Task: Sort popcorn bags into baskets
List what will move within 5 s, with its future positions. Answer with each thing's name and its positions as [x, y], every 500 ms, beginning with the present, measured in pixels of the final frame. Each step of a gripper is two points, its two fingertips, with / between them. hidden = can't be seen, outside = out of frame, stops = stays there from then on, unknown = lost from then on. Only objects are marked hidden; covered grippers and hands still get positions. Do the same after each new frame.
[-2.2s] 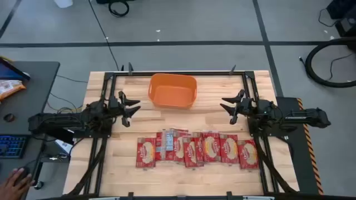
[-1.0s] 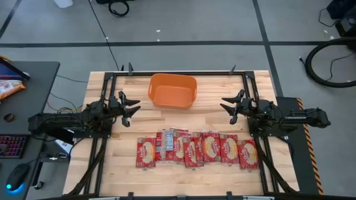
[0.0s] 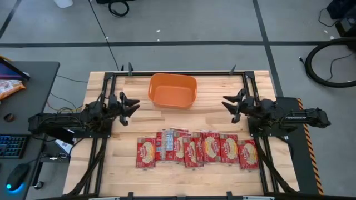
red popcorn bag with blue label: [165, 146] [165, 146] [165, 146] [165, 146] [165, 146] [165, 146] [164, 143] [164, 132] [167, 100] [174, 94] [175, 92]
robot's left gripper: [140, 101]/[140, 105] [143, 115]/[141, 119] [151, 134]/[149, 139] [161, 143]/[160, 154] [164, 151]/[164, 162] [164, 155]/[164, 165] [161, 153]/[162, 159] [166, 142]/[166, 143] [169, 100]/[169, 100] [178, 82]/[178, 82] [166, 83]/[166, 83]
robot's right gripper: [222, 101]/[223, 96] [225, 96]/[225, 92] [222, 101]/[221, 97] [227, 114]/[224, 109] [219, 111]/[219, 105] [219, 113]/[218, 107] [218, 113]/[218, 107] [218, 113]/[218, 108] [218, 117]/[217, 112] stops

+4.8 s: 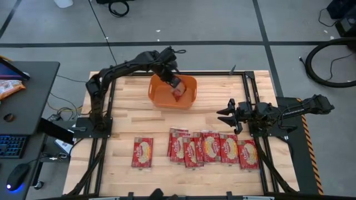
red popcorn bag with blue label: [177, 90] [172, 95] stops
red popcorn bag: [180, 147] [180, 147] [180, 147] [180, 147] [180, 147] [180, 145] [180, 140] [177, 110] [171, 92] [170, 93] [169, 94]
robot's left gripper: [174, 83]/[175, 83] [162, 84]/[164, 85] [173, 106]/[172, 111] [176, 137]/[171, 140] [179, 145]/[172, 147] [177, 147]/[175, 148] [173, 138]/[173, 138] [169, 106]/[169, 106] [167, 90]/[167, 91] [175, 110]/[173, 115] [167, 137]/[162, 139]

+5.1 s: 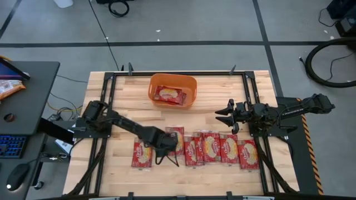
red popcorn bag: [175, 141] [175, 141] [177, 137] [176, 124] [174, 108] [172, 91] stops
robot's left gripper: [169, 139]/[163, 140] [172, 140]/[167, 141] [169, 138]/[169, 139] [171, 110]/[171, 111] [168, 89]/[169, 89] [172, 101]/[173, 106] [161, 132]/[165, 137] [148, 150]/[153, 153] [149, 151]/[154, 154] [146, 155]/[150, 159] [145, 157]/[146, 157]
robot's right gripper: [215, 117]/[215, 112] [215, 117]/[215, 113] [216, 118]/[215, 114] [215, 119]/[215, 114] [215, 119]/[215, 114] [215, 119]/[215, 114] [216, 113]/[216, 108] [217, 113]/[217, 107] stops

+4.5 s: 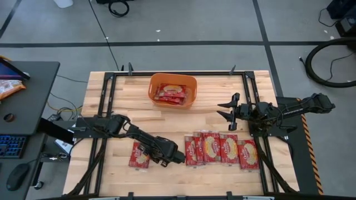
red popcorn bag: [141, 154] [144, 147] [150, 135] [168, 104] [172, 90] [170, 89] [170, 90] [169, 93] stops
robot's left gripper: [146, 155]/[150, 159] [145, 157]/[146, 157] [151, 140]/[151, 140] [166, 110]/[166, 110] [172, 93]/[172, 93] [171, 90]/[171, 90] [166, 95]/[164, 100] [167, 103]/[164, 108] [180, 110]/[177, 115] [192, 135]/[188, 138] [189, 147]/[185, 148]
robot's right gripper: [217, 111]/[217, 105] [216, 111]/[217, 105] [216, 111]/[217, 105] [217, 108]/[218, 102] [216, 111]/[216, 105] [215, 117]/[215, 112] [215, 123]/[214, 118] stops

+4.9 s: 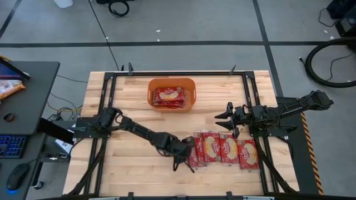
red popcorn bag: [196, 152] [196, 151] [196, 151] [193, 143] [185, 126] [177, 108] [173, 99] [170, 95] [168, 93] stops
robot's left gripper: [188, 146]/[183, 147] [191, 145]/[187, 146] [194, 151]/[189, 152] [192, 151]/[189, 152] [184, 147]/[184, 147] [171, 117]/[171, 117] [165, 93]/[165, 93] [183, 101]/[183, 105] [182, 113]/[182, 116] [180, 109]/[180, 112] [175, 103]/[176, 106]
robot's right gripper: [215, 123]/[214, 117] [215, 123]/[214, 117] [215, 123]/[214, 117] [215, 123]/[214, 117] [215, 122]/[214, 117] [215, 122]/[214, 117] [215, 122]/[214, 117] [212, 123]/[212, 118] [208, 134]/[209, 129] [204, 140]/[205, 134] [203, 139]/[205, 133]

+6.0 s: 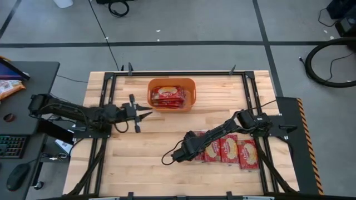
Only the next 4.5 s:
red popcorn bag: [203, 146] [203, 146] [202, 146] [183, 122] [171, 105] [169, 96] [169, 92] stops
red popcorn bag: [211, 147] [212, 147] [214, 148] [206, 147] [202, 147] stops
robot's left gripper: [153, 109]/[154, 112] [153, 112]/[153, 115] [144, 115]/[144, 118] [142, 116]/[142, 119] [140, 117]/[139, 120] [134, 115]/[133, 119] [132, 113]/[132, 116] stops
robot's right gripper: [202, 147]/[206, 144] [206, 146]/[209, 143] [205, 148]/[205, 147] [182, 130]/[182, 130] [169, 106]/[169, 106] [166, 96]/[166, 96] [167, 97]/[166, 91] [171, 131]/[173, 123] [186, 147]/[190, 141] [192, 152]/[197, 147]

